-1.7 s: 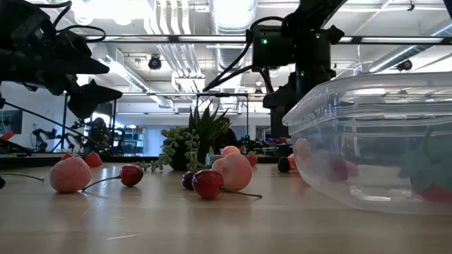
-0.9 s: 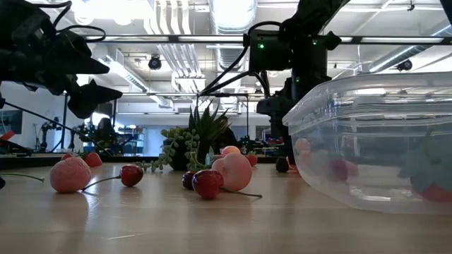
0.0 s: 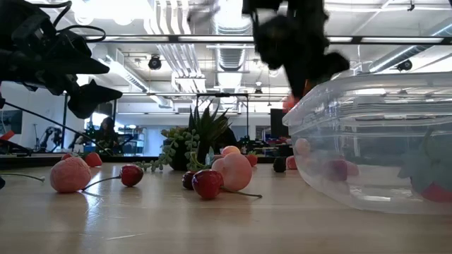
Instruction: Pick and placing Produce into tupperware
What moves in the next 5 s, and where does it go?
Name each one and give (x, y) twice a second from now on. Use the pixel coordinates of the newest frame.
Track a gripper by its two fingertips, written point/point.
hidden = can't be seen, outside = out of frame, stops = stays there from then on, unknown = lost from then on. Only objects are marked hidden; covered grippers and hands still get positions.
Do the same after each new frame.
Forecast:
toy carrot with green top: (311, 97) (373, 70) (394, 123) (402, 166) stops
dark red cherry: (337, 170) (337, 170) (337, 170) (337, 170) (337, 170) (337, 170) (337, 170) (337, 170) (337, 169) (338, 129) (340, 69)
robot's right gripper: (299, 97)/(314, 104) (361, 55)/(383, 69) (352, 102)/(380, 106) (334, 116)/(351, 115) (350, 153)/(367, 149) (342, 159)/(364, 157) (339, 174)/(361, 172) (339, 174)/(356, 173) (337, 171)/(346, 170) (334, 154)/(342, 155) (366, 55)/(373, 66)

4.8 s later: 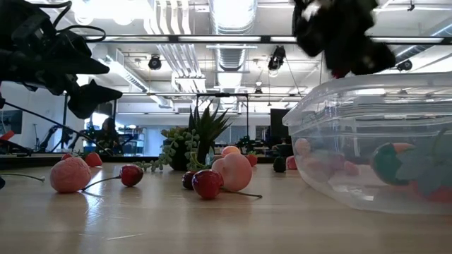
robot's right gripper: (331, 72)/(338, 79) (359, 85)/(369, 99) (287, 92)/(298, 105) (300, 113)/(312, 119) (314, 132)/(327, 135) (309, 135)/(323, 138) (313, 144)/(327, 146) (333, 157)/(347, 155) (331, 169)/(346, 167) (324, 171)/(340, 170) (325, 161)/(338, 163)

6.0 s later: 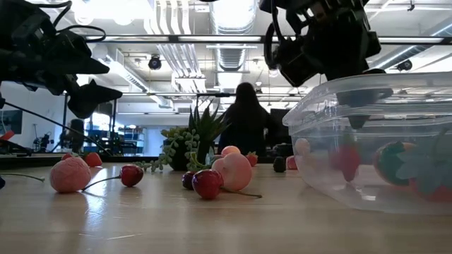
toy carrot with green top: (405, 165) (391, 164) (383, 163) (383, 163) (383, 163) (383, 163) (383, 163) (383, 163) (379, 163) (379, 163) (385, 163)
red strawberry: (346, 157) (343, 162) (341, 164) stops
red strawberry: (332, 162) (332, 162) (332, 162) (332, 162) (332, 162) (332, 162) (346, 103) (369, 84) (355, 164) stops
clear plastic tupperware: (385, 143) (378, 145) stops
robot's right gripper: (345, 109)/(358, 127) (306, 108)/(325, 114) (326, 153)/(339, 154) (322, 160)/(329, 159) (324, 168)/(331, 167) (321, 166)/(326, 166) (321, 95)/(325, 102) (379, 79)/(380, 92) (372, 100)/(372, 117) (333, 125)/(347, 130) (346, 149)/(356, 152)

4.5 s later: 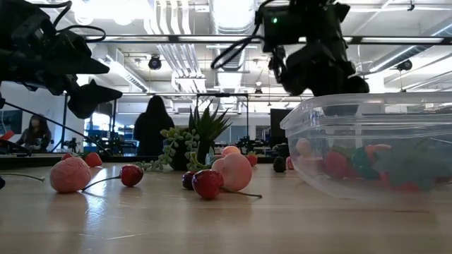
toy carrot with green top: (379, 163) (385, 163) stops
pink lychee: (318, 167) (318, 167) (318, 167) (318, 167) (318, 167) (318, 161) (315, 108) (335, 78) (350, 135) (349, 165) (348, 170)
robot's right gripper: (333, 125)/(347, 130) (346, 149)/(356, 152) (334, 159)/(349, 161) (345, 174)/(360, 173) (342, 177)/(353, 177) (333, 163)/(341, 163) (299, 107)/(307, 112) (336, 71)/(343, 79) (353, 72)/(363, 88) (326, 75)/(344, 97) (293, 112)/(314, 122)

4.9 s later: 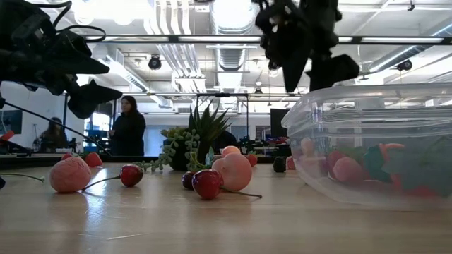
dark plum: hidden hidden (305, 169) (303, 167) (303, 159) (334, 169) (366, 177) (362, 177) (355, 177) (356, 178) (360, 179)
blackberry: (280, 165) (280, 165) (280, 165) (280, 165) (280, 165) (280, 165) (280, 165) (280, 165) (279, 165) (277, 165) (291, 110)
robot's right gripper: (291, 95)/(312, 108) (306, 156)/(327, 160) (304, 168)/(322, 170) (308, 174)/(318, 175) (281, 147)/(290, 149) (307, 38)/(316, 52) (301, 72)/(317, 86) (286, 158)/(301, 158) (267, 158)/(281, 159) (270, 171)/(280, 169) (287, 138)/(293, 139)

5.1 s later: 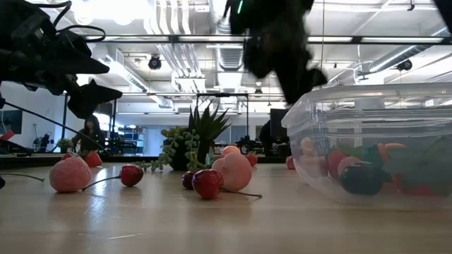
blackberry: (295, 97) (258, 169) (257, 168) (256, 167) (260, 168) (263, 168) (262, 162) (299, 19) (314, 88) (328, 158) (330, 173)
robot's right gripper: (292, 108)/(299, 113) (304, 78)/(312, 85) (251, 148)/(267, 153) (247, 174)/(260, 171) (256, 172)/(267, 170) (263, 173)/(272, 172) (263, 168)/(268, 167) (291, 21)/(295, 32) (328, 75)/(332, 83) (309, 101)/(326, 113) (307, 107)/(326, 106)

